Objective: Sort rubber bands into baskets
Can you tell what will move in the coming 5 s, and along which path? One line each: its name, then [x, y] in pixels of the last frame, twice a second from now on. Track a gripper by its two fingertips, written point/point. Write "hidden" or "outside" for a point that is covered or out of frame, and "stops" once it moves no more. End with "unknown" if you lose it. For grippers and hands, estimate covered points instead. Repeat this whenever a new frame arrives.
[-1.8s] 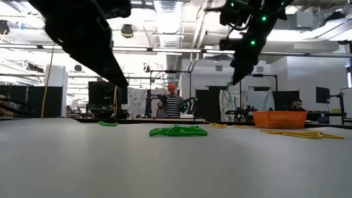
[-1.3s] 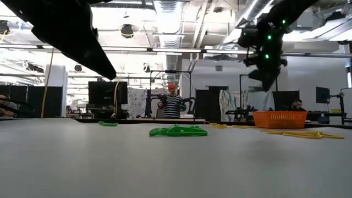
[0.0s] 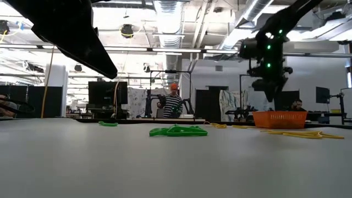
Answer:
robot's left gripper: [114, 77]/[114, 74] [109, 75]/[107, 72] [95, 71]/[88, 67] [60, 69]/[39, 61] [46, 70]/[21, 64] [78, 84]/[75, 92] [108, 91]/[106, 100] [118, 96]/[116, 102] [99, 70]/[99, 71] [95, 95]/[95, 96] [105, 120]/[107, 122]
robot's right gripper: [271, 103]/[277, 99] [259, 88]/[266, 84] [227, 75]/[232, 74] [189, 80]/[193, 81] [155, 96]/[161, 97] [142, 102]/[148, 105] [146, 111]/[152, 112] [171, 118]/[177, 116] [183, 109]/[188, 107] [196, 107]/[200, 104] [207, 105]/[212, 101]

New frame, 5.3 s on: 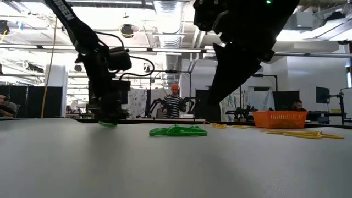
green rubber band: [108, 124] [109, 124] [121, 110] [140, 60] [129, 22] [126, 21] [133, 35] [159, 76] [187, 95] [215, 109] [237, 110]
robot's left gripper: [114, 122]/[116, 124] [114, 129]/[115, 130] [128, 114]/[128, 114] [148, 50]/[148, 50] [136, 0]/[136, 0] outside outside outside [114, 45]/[103, 30] [104, 53]/[96, 36] [103, 50]/[97, 31]
robot's right gripper: [211, 104]/[217, 101] [214, 103]/[220, 100] [211, 100]/[218, 97] [180, 75]/[191, 73] [145, 45]/[157, 44] [117, 15]/[130, 21] [121, 17]/[125, 19] [148, 61]/[148, 60] [223, 107]/[223, 107] [238, 114]/[238, 114] [239, 111]/[239, 111]

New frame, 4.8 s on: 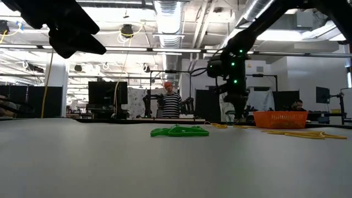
green rubber band: [232, 117] [245, 99] [259, 97] hidden hidden hidden hidden hidden hidden hidden hidden
green rubber band: [164, 132] [164, 132] [164, 132] [164, 132] [164, 132] [164, 132] [164, 132] [165, 132] [169, 128] [182, 109] [184, 80]
robot's left gripper: [104, 50]/[96, 32] [104, 50]/[100, 32] [104, 52]/[99, 35] [105, 52]/[100, 36] [105, 52]/[100, 36] [117, 80]/[111, 72] [136, 126]/[134, 128] [153, 131]/[154, 134] [156, 133]/[156, 134] [164, 114]/[164, 114] [169, 82]/[169, 82]
robot's right gripper: [240, 118]/[240, 117] [246, 96]/[246, 96] [267, 96]/[268, 96] [269, 100]/[270, 100] [268, 102]/[275, 101] [253, 97]/[260, 96] [238, 86]/[241, 88] [241, 61]/[241, 66] [256, 29]/[256, 40] [238, 95]/[241, 92] [202, 87]/[210, 79]

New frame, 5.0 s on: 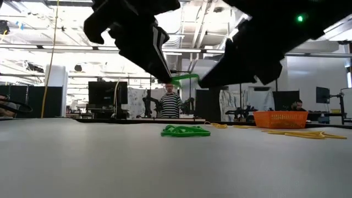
green rubber band: [184, 80] [174, 79] [171, 80] [173, 79] [191, 74] [260, 48] [317, 45] [308, 62] [287, 76] [285, 85] [283, 94]
robot's left gripper: [169, 82]/[169, 82] [170, 75]/[170, 75] [169, 74]/[169, 74] [168, 67]/[168, 67] [166, 69]/[165, 70] [171, 69]/[165, 71] [167, 95]/[164, 100] [167, 116]/[166, 121] [167, 119]/[167, 123] [159, 121]/[156, 123] [149, 119]/[146, 120]
robot's right gripper: [202, 87]/[210, 79] [178, 77]/[184, 74] [172, 78]/[176, 77] [170, 83]/[170, 83] [176, 87]/[176, 87] [229, 53]/[229, 54] [340, 34]/[340, 34] [300, 59]/[300, 59] [278, 73]/[278, 73] [274, 85]/[274, 85] [280, 92]/[281, 92]

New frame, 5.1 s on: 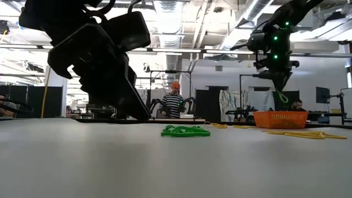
green rubber band: [189, 132] [189, 132] [189, 132] [189, 132] [189, 132] [189, 132] [189, 132] [203, 120] [226, 100] [249, 79] [266, 90]
robot's left gripper: [148, 119]/[146, 120] [145, 119]/[142, 121] [145, 120]/[142, 120] [140, 116]/[136, 117] [143, 110]/[141, 112] [144, 108]/[142, 111] [143, 107]/[141, 110] [145, 106]/[143, 108] [145, 106]/[143, 107] [145, 112]/[145, 114] [149, 113]/[150, 114]
robot's right gripper: [279, 93]/[280, 92] [277, 105]/[282, 101] [256, 90]/[262, 89] [228, 81]/[228, 84] [198, 121]/[197, 117] [180, 116]/[182, 114] [182, 135]/[183, 132] [184, 131]/[184, 131] [190, 74]/[190, 74] [243, 69]/[243, 69] [266, 82]/[266, 82]

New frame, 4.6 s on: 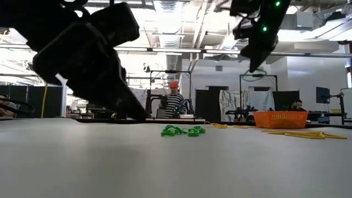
green rubber band: [254, 75] [269, 93] [278, 105] [278, 106] [279, 106] [281, 108] hidden hidden hidden hidden hidden
green rubber band: [173, 131] [173, 131] [173, 131] [173, 131] [173, 131] [173, 131] [173, 131] [173, 131] [173, 131] [174, 131] [173, 123]
robot's left gripper: [146, 115]/[147, 117] [149, 113]/[150, 114] [148, 113]/[149, 114] [148, 114]/[149, 114] [147, 114]/[149, 114] [146, 114]/[146, 115] [145, 114]/[145, 116] [143, 116]/[147, 121] [156, 129]/[159, 133] [164, 141]/[168, 145] [163, 135]/[163, 135]
robot's right gripper: [250, 71]/[250, 71] [270, 87]/[270, 87] [283, 106]/[284, 105] [281, 106]/[286, 99] [281, 101]/[288, 93] [278, 106]/[285, 99] [271, 108]/[279, 103] [253, 101]/[260, 95] [239, 82]/[244, 79] [245, 63]/[250, 63] [251, 40]/[257, 45]

